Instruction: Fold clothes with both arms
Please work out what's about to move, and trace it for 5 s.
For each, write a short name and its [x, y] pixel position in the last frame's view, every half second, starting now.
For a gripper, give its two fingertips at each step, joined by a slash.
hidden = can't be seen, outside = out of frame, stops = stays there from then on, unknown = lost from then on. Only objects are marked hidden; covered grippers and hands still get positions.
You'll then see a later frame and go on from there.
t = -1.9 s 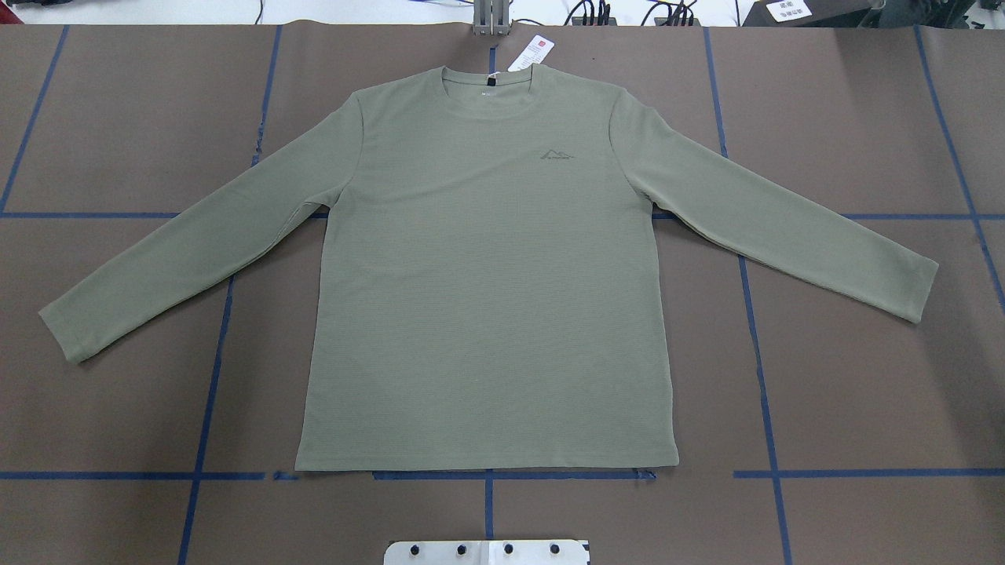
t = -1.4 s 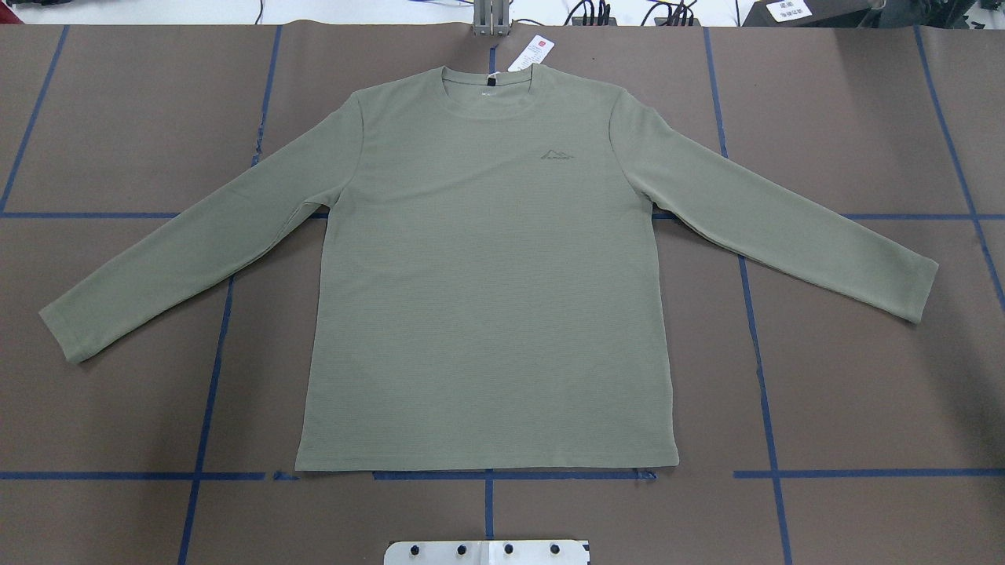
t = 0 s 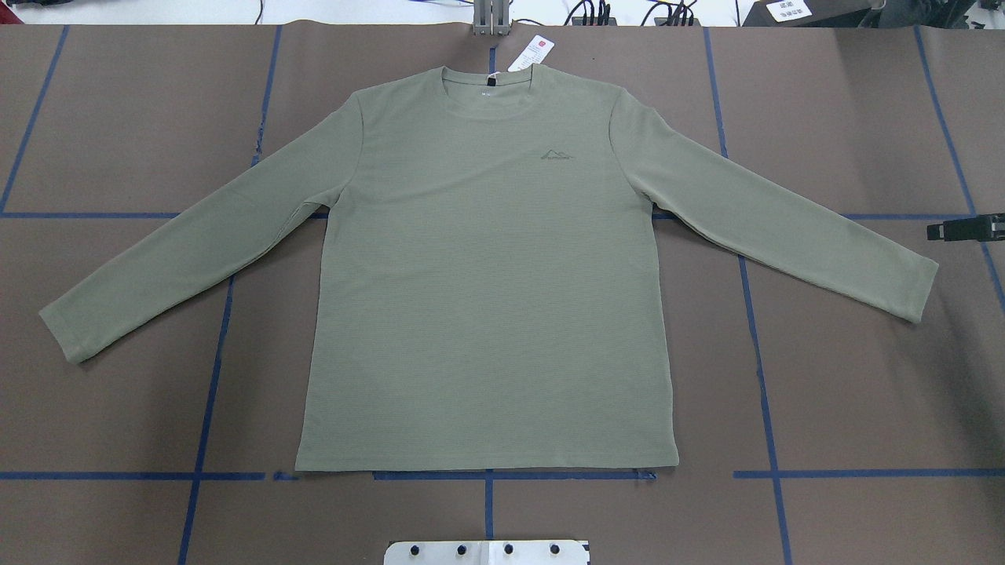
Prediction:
green long-sleeve shirt: [484, 267] [484, 267] [484, 267] [484, 267] [484, 267] [484, 267] [484, 267] [479, 266] [469, 266] [456, 267] [449, 270]
robot's right gripper: [931, 233]/[977, 230] [937, 254]/[983, 252] [915, 256]/[954, 253] [907, 261]/[944, 258] [903, 265]/[937, 261] [904, 265]/[928, 262] [906, 256]/[907, 255] [882, 213]/[883, 213] [771, 131]/[772, 131] [594, 60]/[595, 60] [468, 17]/[469, 17]

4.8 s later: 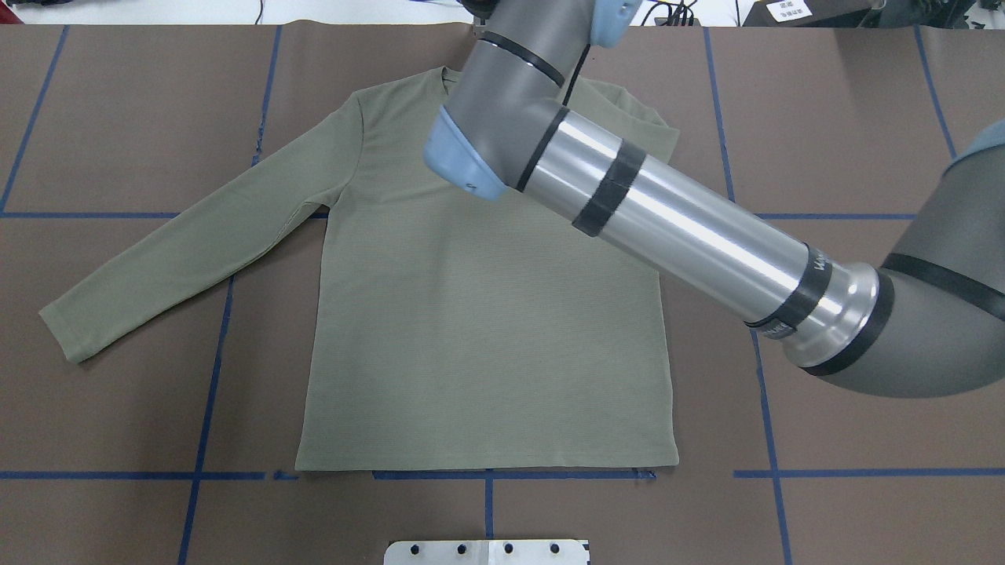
robot's left gripper: outside outside outside outside outside outside outside outside [1, 297]/[41, 340] [33, 320]/[64, 356] [59, 332]/[84, 363]
robot's right gripper: [505, 23]/[506, 23] [425, 52]/[426, 52] [366, 124]/[367, 124] [359, 129]/[360, 129] [341, 119]/[367, 124] [326, 89]/[389, 105] [461, 66]/[530, 70] [675, 60]/[742, 51] [765, 88]/[832, 77] stops

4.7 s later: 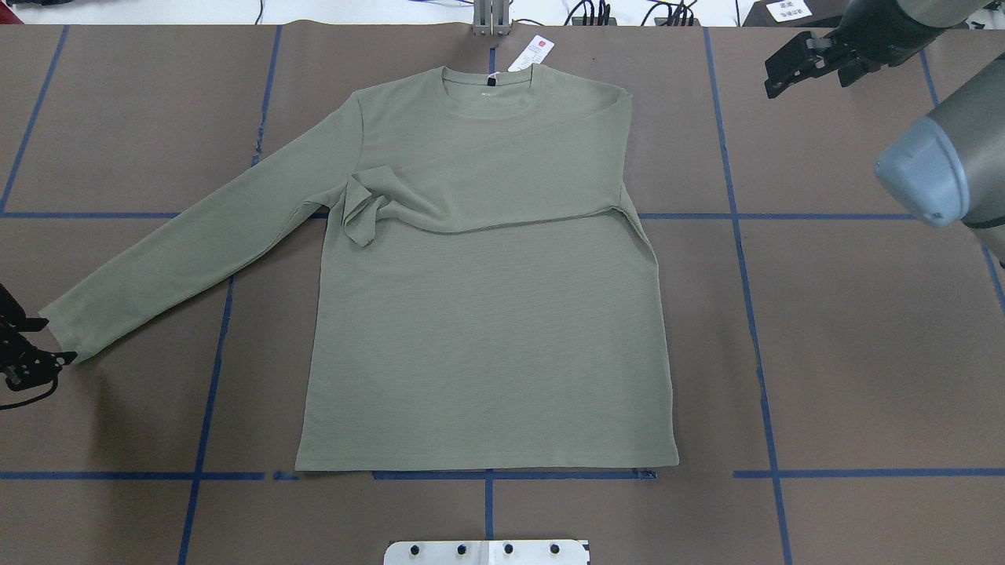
green long-sleeve shirt: [446, 273] [446, 273] [447, 273] [454, 272] [467, 270] [481, 271] [486, 274] stops
robot's left gripper: [45, 325]/[71, 356] [63, 333]/[86, 363] [78, 339]/[81, 343] [98, 275]/[100, 276] [209, 136]/[210, 137] [384, 78]/[385, 79] [529, 139]/[530, 139] [570, 203]/[572, 203] [588, 227]/[602, 233] [522, 184]/[574, 203] [389, 145]/[441, 171]
robot's right gripper: [770, 91]/[838, 80] [771, 92]/[838, 81] [770, 92]/[838, 81] [791, 100]/[858, 88] [856, 105]/[922, 85] [864, 107]/[930, 87] [865, 107]/[931, 86] [867, 108]/[934, 89] [866, 108]/[933, 88] [834, 105]/[900, 85] [716, 122]/[783, 110]

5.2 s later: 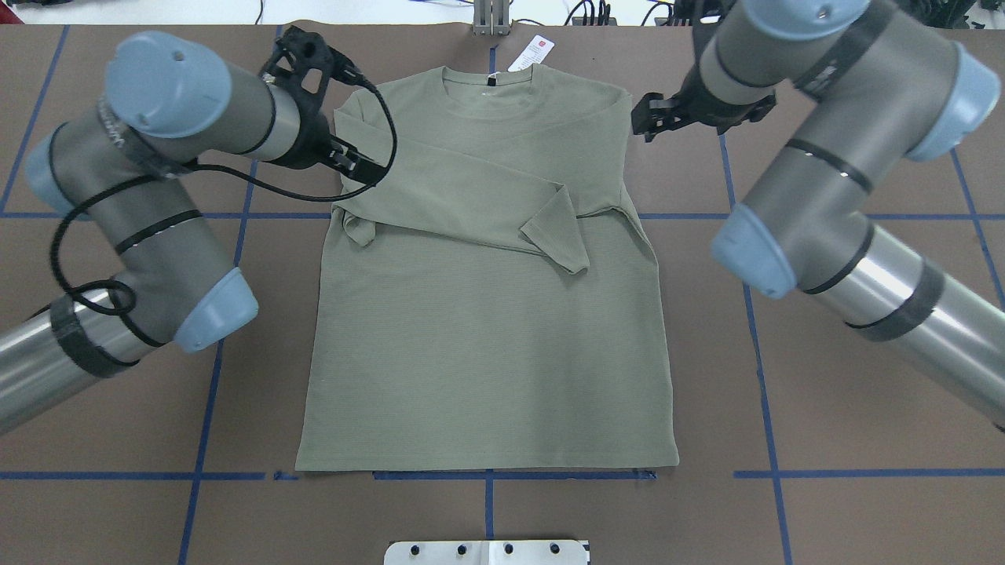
robot's left gripper: [329, 139]/[380, 170] [244, 146]/[293, 183] [236, 156]/[283, 190] stops
robot's right gripper: [651, 136]/[717, 128] [543, 175]/[596, 167] [513, 210]/[554, 204] [504, 217]/[538, 211] [511, 224]/[543, 217] [519, 228]/[544, 222] [535, 223]/[543, 222] [572, 201]/[573, 201] [611, 203]/[612, 202] [616, 202]/[617, 201] [587, 194]/[623, 175]

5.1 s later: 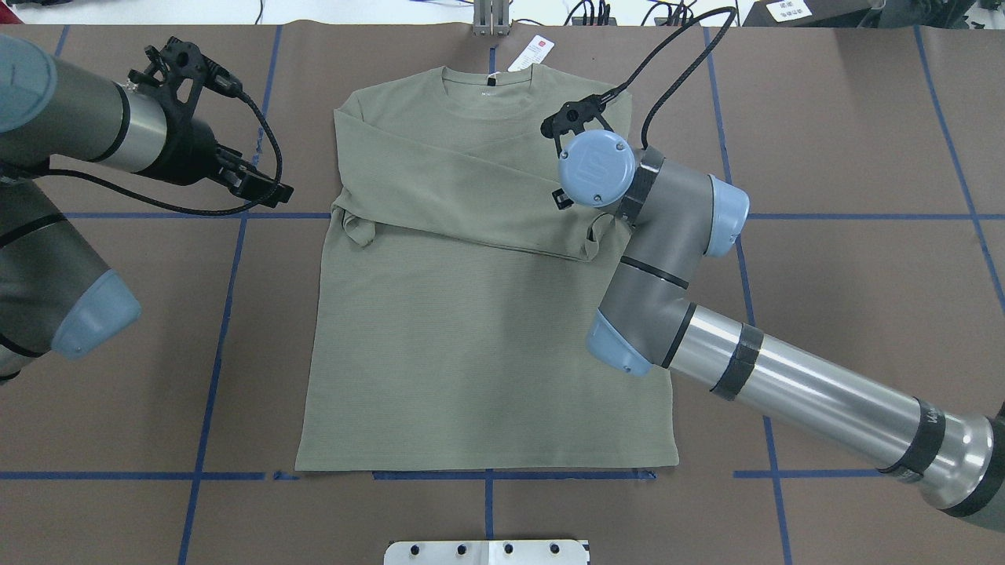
robot's left gripper: [241, 161]/[288, 194] [240, 160]/[291, 185] [245, 212]/[302, 216] [277, 347]/[323, 336] [277, 447]/[316, 434] [292, 478]/[323, 466] [311, 481]/[337, 470] [306, 481]/[332, 470] [301, 481]/[328, 471] [301, 466]/[322, 458] [305, 461]/[321, 455]
robot's right gripper: [582, 192]/[623, 172] [560, 189]/[617, 177] [583, 257]/[642, 267] [614, 361]/[671, 380] [640, 402]/[694, 421] [640, 404]/[695, 424] [640, 405]/[695, 424] [638, 409]/[693, 428] stops

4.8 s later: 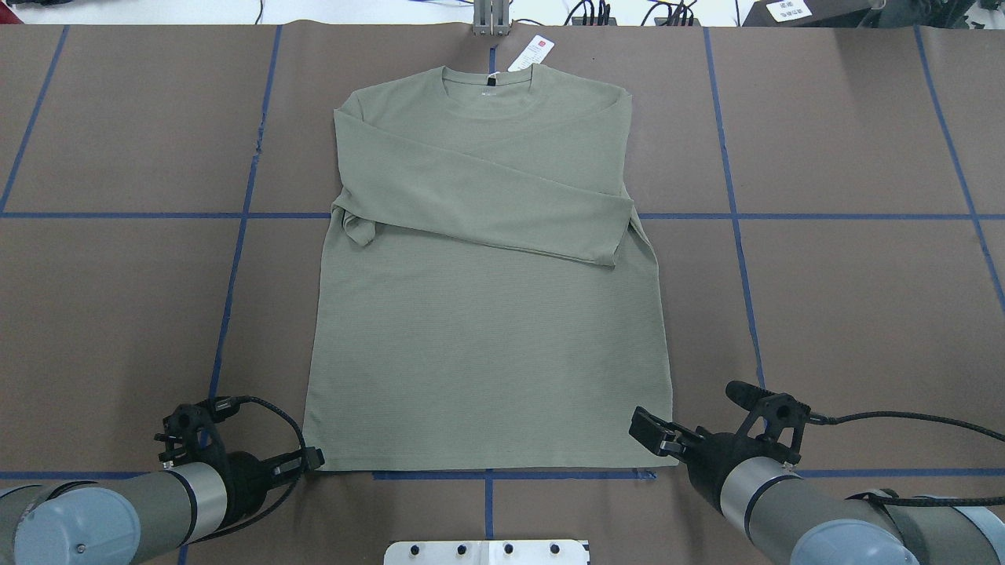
green long-sleeve shirt: [488, 276] [488, 276] [488, 276] [488, 276] [488, 276] [488, 276] [488, 276] [489, 284] [490, 304] [491, 310] [488, 268]
robot's left gripper: [303, 462]/[322, 455] [307, 461]/[320, 456] [313, 457]/[315, 457] [317, 454]/[318, 453] [318, 455]/[320, 454] [318, 456]/[319, 455] [319, 456]/[320, 456] [326, 458]/[327, 457] [300, 472]/[302, 471] [313, 376]/[315, 375] [304, 238]/[306, 238]
robot's right gripper: [637, 413]/[693, 430] [637, 416]/[693, 433] [633, 422]/[684, 441] [650, 434]/[695, 454] [653, 447]/[698, 465] [649, 452]/[671, 462] [659, 452]/[660, 452] [669, 445]/[670, 446] [712, 454]/[713, 454] [671, 370]/[672, 371] [654, 245]/[656, 245]

